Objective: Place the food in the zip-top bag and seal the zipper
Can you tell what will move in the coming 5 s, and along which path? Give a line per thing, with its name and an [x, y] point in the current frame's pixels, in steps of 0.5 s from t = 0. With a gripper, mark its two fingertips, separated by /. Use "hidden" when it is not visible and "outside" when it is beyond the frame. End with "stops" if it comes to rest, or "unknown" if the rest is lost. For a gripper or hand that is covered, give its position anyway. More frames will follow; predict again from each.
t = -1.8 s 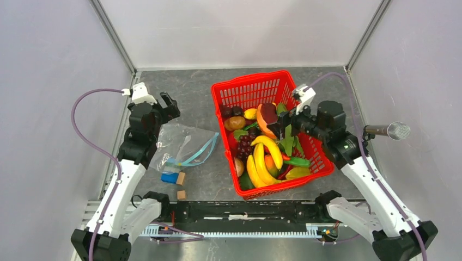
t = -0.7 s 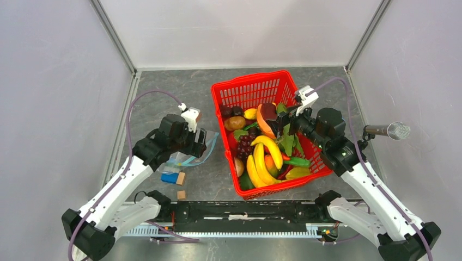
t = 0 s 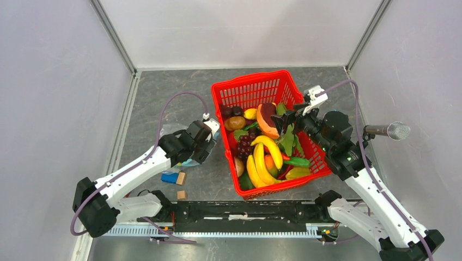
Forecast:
clear zip-top bag: [184, 147] [181, 146] [184, 142] [187, 137] stops
brown potato: [235, 123] [235, 123] [235, 123] [235, 123] [235, 124] [235, 124] [234, 123] [233, 123] [232, 122] [235, 118] [240, 110]
robot's left gripper: [189, 145]/[202, 154] [193, 147]/[194, 148] [193, 140]/[193, 140] [192, 135]/[192, 135] [194, 136]/[194, 136] stops
robot's right gripper: [272, 115]/[292, 106] [270, 117]/[289, 108] [259, 124]/[274, 113] [244, 119]/[261, 109] [236, 129]/[250, 118] [231, 132]/[244, 120] [235, 125]/[243, 118] [237, 121]/[248, 113] [231, 129]/[242, 121] [232, 125]/[239, 120] [238, 117]/[246, 112]

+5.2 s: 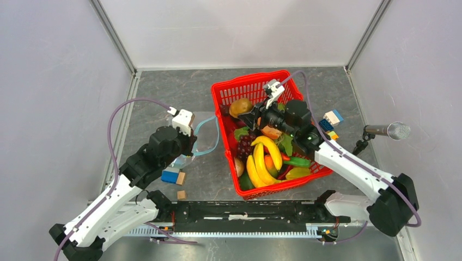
clear zip-top bag: [190, 138] [191, 138] [187, 138] [188, 136] [191, 133] [191, 132] [199, 135] [199, 137] stops
brown potato: [241, 107] [210, 123] [205, 128] [197, 141] [191, 157] [192, 155] [211, 150] [209, 153] stops
robot's left gripper: [196, 137]/[196, 137] [191, 133]/[191, 133] [186, 134]/[186, 134] [186, 132]/[186, 132] [184, 131]/[184, 131] [184, 131]/[184, 131] [178, 129]/[191, 130] [177, 132]/[180, 132] [176, 132]/[176, 132] [178, 128]/[178, 128] [181, 129]/[181, 129]
robot's right gripper: [239, 115]/[246, 109] [210, 131]/[216, 121] [205, 135]/[211, 126] [196, 137]/[207, 121] [204, 128]/[215, 116] [206, 127]/[206, 127] [201, 126]/[201, 126] [201, 127]/[201, 127] [195, 133]/[201, 127] [230, 109]/[242, 101] [235, 122]/[246, 116]

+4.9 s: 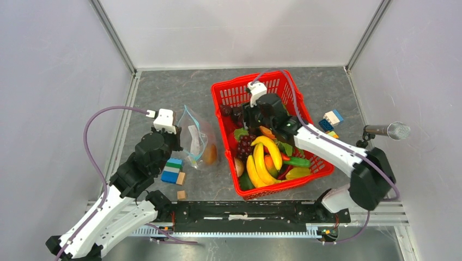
dark red plum: [226, 110] [226, 111] [225, 112] [225, 112] [225, 112] [224, 112] [230, 113] [233, 112] [207, 119] [194, 129] [195, 135]
robot's right gripper: [239, 119]/[250, 113] [224, 117]/[235, 110] [222, 116]/[230, 109] [225, 111]/[228, 109] [221, 115]/[231, 107] [221, 113]/[228, 107] [225, 112]/[231, 109] [233, 109]/[240, 106] [208, 118]/[214, 112] [192, 133]/[197, 126] [193, 134]/[203, 121]

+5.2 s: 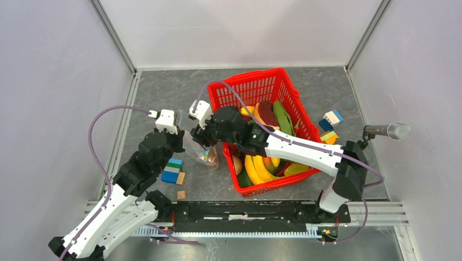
clear zip-top bag: [199, 141] [196, 141] [194, 141] [192, 141] [191, 141] [190, 141] [190, 142] [184, 141] stops
brown potato: [209, 157] hidden hidden hidden hidden hidden [210, 167] [200, 165] [189, 162] stops
dark red plum: [197, 136] hidden hidden hidden hidden [190, 138] hidden hidden [182, 142] stops
robot's left gripper: [183, 131]/[183, 131] [182, 130]/[182, 130] [176, 130]/[176, 130] [174, 130]/[174, 130] [173, 130]/[173, 130] [173, 130]/[173, 130] [171, 129]/[171, 129] [164, 127]/[164, 127] [167, 128]/[167, 128] [175, 128]/[175, 128] [177, 128]/[177, 128]
robot's right gripper: [193, 138]/[201, 126] [197, 150]/[201, 142] [195, 158]/[201, 152] [191, 157]/[200, 152] [195, 157]/[200, 153] [193, 152]/[194, 152] [192, 151]/[192, 151] [190, 159]/[191, 158] [192, 162]/[198, 153] [240, 111]/[251, 106] [234, 115]/[247, 109]

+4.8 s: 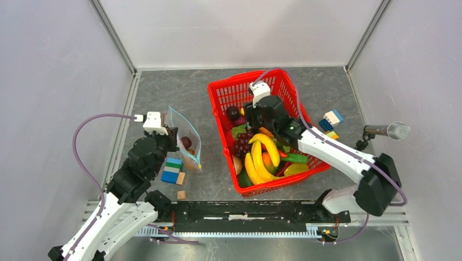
dark purple plum: [232, 112] [230, 112] [231, 111] [234, 105] [223, 111] [198, 127] [189, 132] [189, 141] [191, 149] [191, 152] [191, 154]
robot's right gripper: [245, 117]/[256, 112] [227, 115]/[240, 108] [228, 113]/[236, 109] [232, 109]/[241, 104] [231, 109]/[240, 104] [197, 132]/[204, 123] [186, 140]/[192, 130] [188, 137]/[197, 127] [182, 143]/[192, 127] [209, 125]/[223, 112] [235, 130]/[250, 119]

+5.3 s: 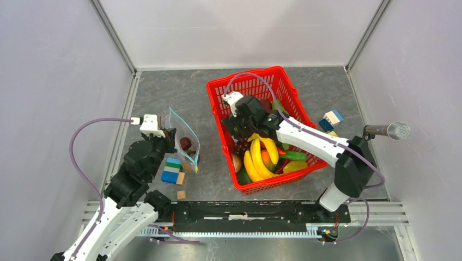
bunch of purple grapes: [242, 141] [242, 141] [242, 138] [244, 134] [245, 129] [231, 125] [214, 121] [198, 119] [189, 126] [190, 133] [187, 133]
robot's right gripper: [232, 134]/[246, 122] [235, 140]/[247, 129] [243, 131]/[243, 131] [249, 120]/[249, 120] [249, 114]/[249, 114] [247, 104]/[247, 104] [233, 84]/[233, 84] [196, 98]/[196, 98] [187, 105]/[187, 105] [186, 117]/[186, 117] [182, 117]/[182, 117]

